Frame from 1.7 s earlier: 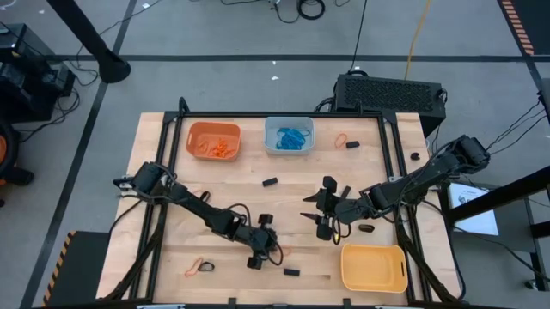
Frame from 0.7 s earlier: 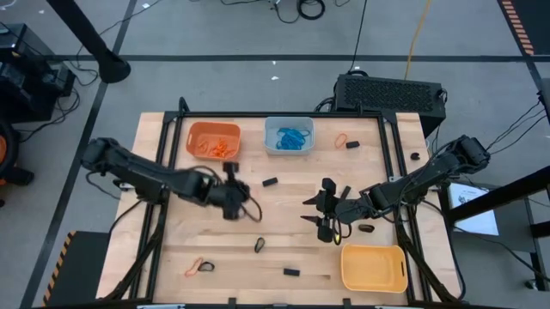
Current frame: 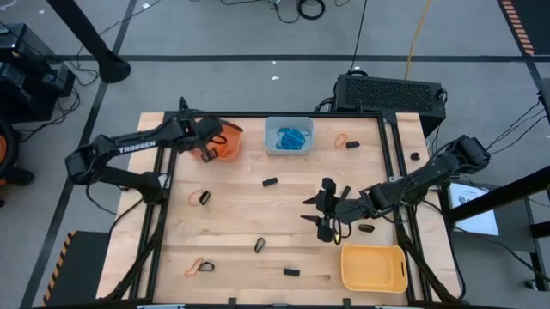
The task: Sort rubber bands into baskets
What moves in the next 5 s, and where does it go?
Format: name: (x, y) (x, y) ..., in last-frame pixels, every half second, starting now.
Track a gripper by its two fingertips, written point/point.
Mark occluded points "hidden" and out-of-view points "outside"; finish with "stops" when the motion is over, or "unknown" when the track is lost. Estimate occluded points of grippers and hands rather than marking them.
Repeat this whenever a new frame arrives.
robot's left gripper: (205, 134)/(205, 135) (203, 133)/(204, 134) (200, 133)/(204, 140) (223, 173)/(225, 180) (217, 203)/(218, 212) (192, 205)/(194, 213) (196, 202)/(197, 209) (196, 200)/(198, 208) (196, 204)/(196, 204) (199, 199)/(199, 199) (191, 196)/(193, 204)

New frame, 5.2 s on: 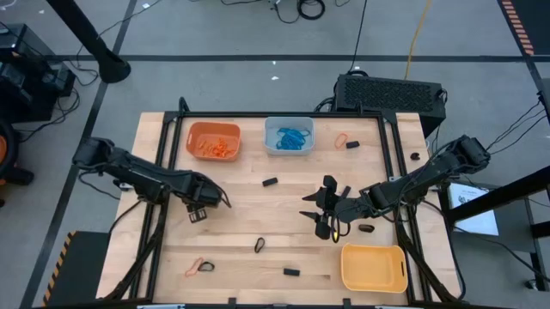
robot's left gripper: (192, 195)/(195, 203) (194, 200)/(195, 206) (193, 191)/(193, 191) (235, 175)/(235, 175) (240, 157)/(240, 157) (229, 138)/(229, 138) (217, 136)/(217, 136) (217, 139)/(218, 140) (215, 134)/(218, 140) (211, 126)/(217, 132) (224, 129)/(228, 137)
robot's right gripper: (300, 211)/(302, 199) (300, 211)/(302, 199) (300, 211)/(302, 199) (300, 211)/(302, 199) (301, 211)/(303, 199) (303, 183)/(307, 171) (311, 159)/(316, 148) (329, 146)/(333, 138) (333, 150)/(338, 144) (330, 151)/(336, 146) (336, 149)/(338, 147)

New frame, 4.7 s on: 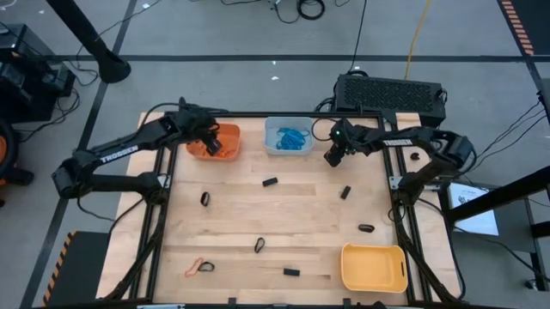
orange rubber band: hidden hidden hidden hidden (294, 213) (292, 213) (288, 203) hidden hidden hidden hidden
robot's left gripper: (213, 126)/(218, 133) (229, 130)/(232, 138) (247, 155)/(247, 164) (283, 185)/(282, 195) (293, 210)/(289, 219) (292, 211)/(291, 215) (290, 210)/(290, 210) (262, 164)/(262, 165) (220, 136)/(220, 136) (215, 142)/(217, 146) (223, 189)/(224, 194)
robot's right gripper: (334, 150)/(340, 145) (336, 146)/(336, 146) (318, 161)/(318, 161) (299, 203)/(299, 203) (294, 217)/(294, 217) (293, 217)/(293, 217) (291, 211)/(291, 208) (291, 206)/(292, 196) stops

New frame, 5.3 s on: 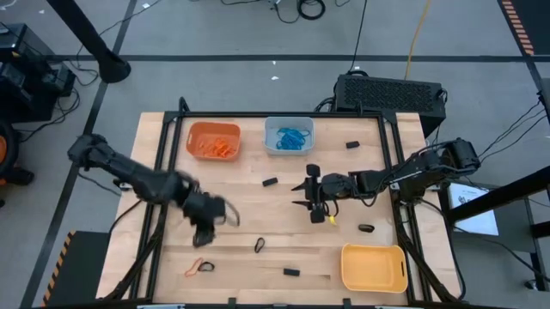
robot's left gripper: (214, 230)/(214, 237) (193, 267)/(193, 274) (190, 268)/(190, 275) (185, 266)/(185, 272) (180, 251)/(180, 251) (197, 168)/(197, 168) (204, 137)/(204, 137) (207, 138)/(208, 139) (205, 139)/(210, 145) (240, 146)/(243, 152) (246, 150)/(248, 158)
robot's right gripper: (292, 201)/(291, 191) (291, 200)/(291, 190) (290, 200)/(290, 190) (291, 200)/(290, 190) (291, 200)/(290, 190) (291, 200)/(290, 190) (291, 200)/(291, 190) (293, 200)/(293, 190) (293, 199)/(293, 189) (283, 191)/(283, 182) (265, 189)/(264, 179)

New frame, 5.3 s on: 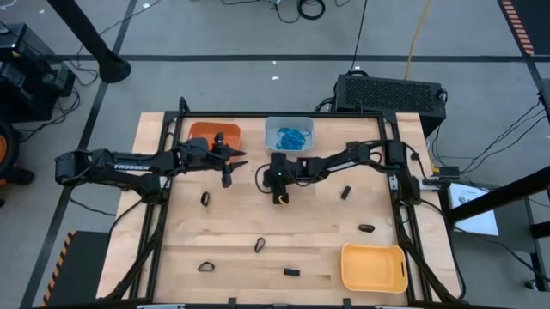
robot's right gripper: (267, 185)/(267, 176) (274, 180)/(274, 179) (305, 218)/(305, 218) (356, 266)/(356, 266) (373, 267)/(374, 266) (375, 268)/(379, 260) (368, 238)/(374, 229) (366, 230)/(370, 222) (365, 228)/(365, 227) (355, 238)/(355, 238) (378, 271)/(379, 270)

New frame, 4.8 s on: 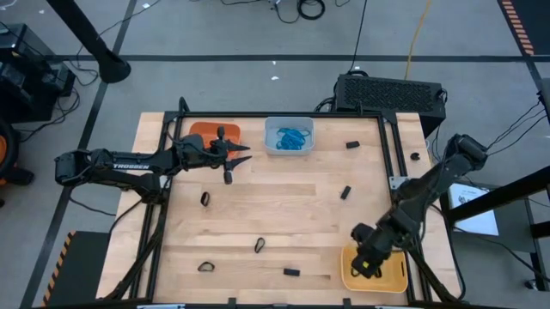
robot's left gripper: (250, 149)/(252, 157) (250, 149)/(252, 157) (249, 151)/(251, 159) (236, 146)/(237, 154) (236, 147)/(238, 155) (236, 147)/(238, 155) (235, 148)/(237, 156) (233, 153)/(234, 160) stops
robot's right gripper: (370, 265)/(370, 265) (380, 273)/(382, 271) (374, 279)/(379, 274) (334, 256)/(338, 251) (289, 247)/(288, 240) (273, 248)/(271, 240) (271, 246)/(268, 236) (267, 244)/(263, 230) (261, 246)/(258, 233) (257, 253)/(253, 241) (266, 248)/(265, 245)

